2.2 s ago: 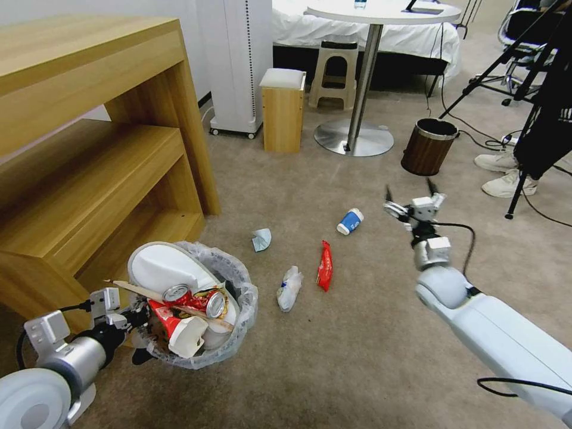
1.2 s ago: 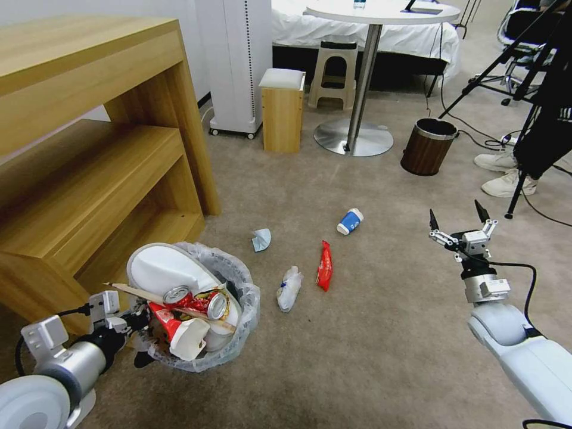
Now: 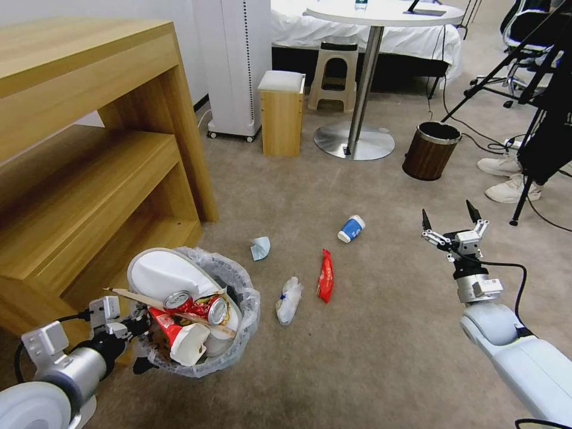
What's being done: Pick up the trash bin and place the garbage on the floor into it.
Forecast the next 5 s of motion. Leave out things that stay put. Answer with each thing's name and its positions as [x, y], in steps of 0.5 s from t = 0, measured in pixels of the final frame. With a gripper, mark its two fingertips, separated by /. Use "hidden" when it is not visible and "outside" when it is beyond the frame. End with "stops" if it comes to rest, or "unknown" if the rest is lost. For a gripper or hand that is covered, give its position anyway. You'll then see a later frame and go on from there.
crumpled white plastic bag: [289, 301] [289, 323] [290, 342] [290, 361] [290, 369] stops
red chopstick wrapper: [326, 276] [328, 295] [331, 312] [333, 328] [334, 334] stops
robot's right gripper: [467, 202]/[423, 211] [462, 202]/[419, 211] [457, 204]/[415, 214] [449, 206]/[408, 217] [406, 229]/[373, 249] [372, 263]/[349, 290] [351, 296]/[337, 330] [339, 313]/[327, 347] [325, 324]/[314, 357] [317, 328]/[307, 360] [301, 337]/[292, 370]

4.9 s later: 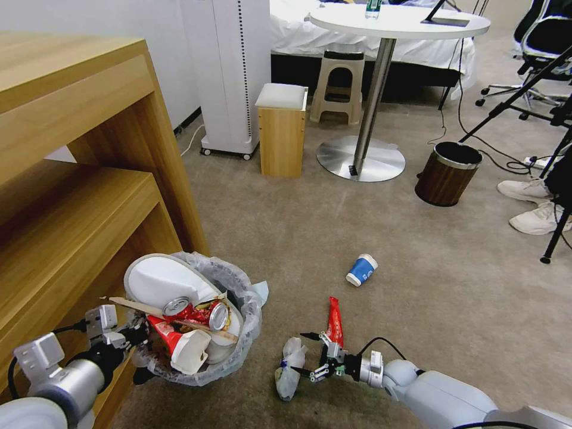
trash bin with plastic liner: [197, 318] [198, 317] [201, 315] [201, 315] [202, 317] [202, 316] [205, 317] [204, 320] [202, 323] [205, 325] [207, 327]
crumpled white plastic bag: [290, 369] [290, 369] [290, 369] [287, 368] [277, 367] [276, 371] [285, 368] [300, 353] [308, 331] [304, 304] [300, 277]
robot's left gripper: [157, 311]/[157, 311] [158, 310]/[158, 310] [160, 307]/[160, 306] [160, 308]/[160, 307] [161, 309]/[161, 309] [160, 308]/[161, 308] [163, 308]/[164, 307] [163, 310]/[163, 310] [162, 314]/[162, 314] [164, 316]/[164, 316] [168, 317]/[168, 317]
robot's right gripper: [302, 335]/[293, 368] [299, 345]/[292, 381] [303, 350]/[295, 384] [294, 346]/[286, 379] [276, 346]/[270, 378] [275, 358]/[271, 373] [285, 361]/[285, 361] [300, 347]/[300, 347] [311, 324]/[311, 324] [319, 302]/[319, 302] [316, 271]/[316, 271]

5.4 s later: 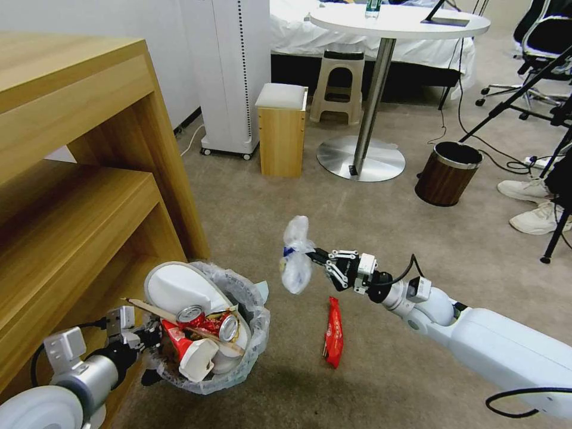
trash bin with plastic liner: [209, 328] [209, 329] [209, 328] [209, 328] [208, 327] [209, 330] [214, 333] [217, 337] [221, 346] [218, 359] [221, 360]
crumpled white plastic bag: [297, 256] [258, 263] [242, 284] [229, 308] [215, 332] [216, 332] [222, 331] [225, 333] [232, 333] [243, 341] [248, 340]
robot's left gripper: [170, 316]/[170, 316] [171, 317]/[171, 317] [171, 318]/[171, 318] [170, 317]/[170, 317] [171, 315]/[171, 315] [172, 317]/[172, 317] [178, 323]/[178, 323] [179, 329]/[180, 329] [184, 339]/[184, 339] [179, 351]/[179, 351] [181, 353]/[181, 353]
robot's right gripper: [303, 250]/[302, 250] [266, 254]/[266, 255] [232, 285]/[232, 285] [222, 312]/[222, 313] [221, 328]/[221, 329] [217, 325]/[216, 332] [218, 300]/[214, 335] [231, 284]/[225, 337] [243, 270]/[234, 323] [277, 253]/[265, 301] [289, 246]/[276, 292]

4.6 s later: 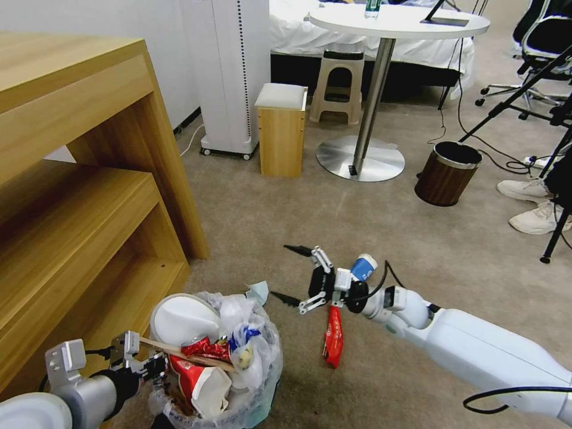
trash bin with plastic liner: [217, 362] [222, 359] [219, 356] [212, 355] [202, 349] [198, 350] [200, 351] stops
crumpled white plastic bag: [245, 343] [249, 340] [246, 334] [240, 332] [232, 328] [228, 328] [230, 330] stops
red chopstick wrapper: [334, 334] [334, 334] [334, 334] [334, 334] [334, 334] [334, 334] [334, 334] [334, 334] [334, 337] [335, 345] [335, 350]
robot's left gripper: [178, 354]/[178, 354] [182, 353]/[182, 353] [180, 351]/[180, 351] [173, 350]/[173, 350] [163, 345]/[163, 345] [155, 347]/[155, 347] [161, 348]/[162, 348] stops
robot's right gripper: [284, 249]/[271, 296] [288, 247]/[275, 294] [310, 231]/[295, 272] [350, 218]/[328, 251] [392, 222]/[365, 247] [419, 247]/[389, 267] [423, 250]/[393, 267] [423, 250]/[393, 269] [422, 250]/[392, 269] [417, 250]/[388, 270] [412, 251]/[382, 272]

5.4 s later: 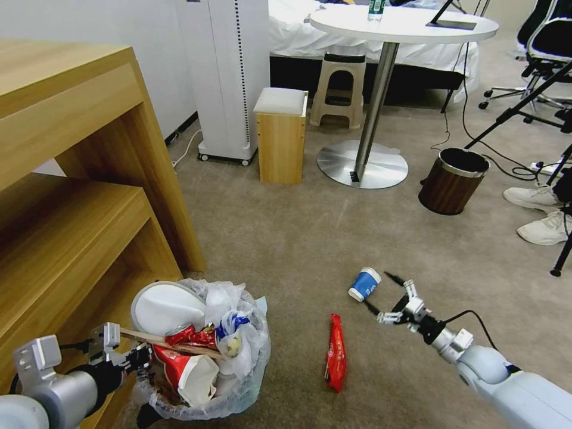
robot's right gripper: [385, 274]/[362, 300] [359, 304]/[344, 334] [346, 325]/[333, 357] [343, 334]/[328, 363] [349, 342]/[333, 369] [358, 342]/[339, 367] [354, 345]/[335, 368] [353, 352]/[334, 374] [351, 351]/[333, 371] [342, 341]/[325, 358] [336, 335]/[322, 347]

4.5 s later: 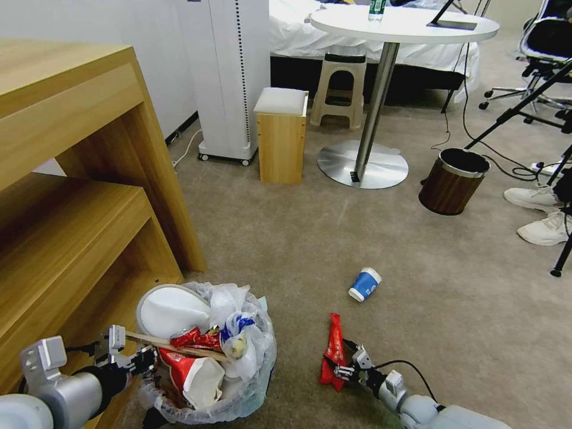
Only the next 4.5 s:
trash bin with plastic liner: [208, 353] [209, 352] [209, 353] [209, 354] [210, 354] [214, 352] [214, 354] [215, 355] [219, 354] [222, 350]
red chopstick wrapper: [334, 355] [334, 353] [336, 352] [336, 349] [340, 340] [351, 326] [357, 301] [343, 274] [307, 268] [267, 266]
robot's left gripper: [168, 348]/[168, 348] [168, 348]/[168, 348] [170, 348]/[170, 348] [169, 350]/[169, 350] [169, 350]/[169, 349] [174, 346]/[174, 346] [176, 348]/[177, 348] [178, 349]/[178, 349] [182, 348]/[183, 348] [185, 344]/[185, 344]
robot's right gripper: [342, 341]/[325, 358] [336, 335]/[322, 347] [334, 341]/[333, 343] [333, 343]/[333, 343] [337, 330]/[337, 330] [348, 320]/[347, 320] [356, 292]/[356, 293] [342, 264]/[342, 264] [309, 258]/[308, 258] [267, 258]/[267, 259]

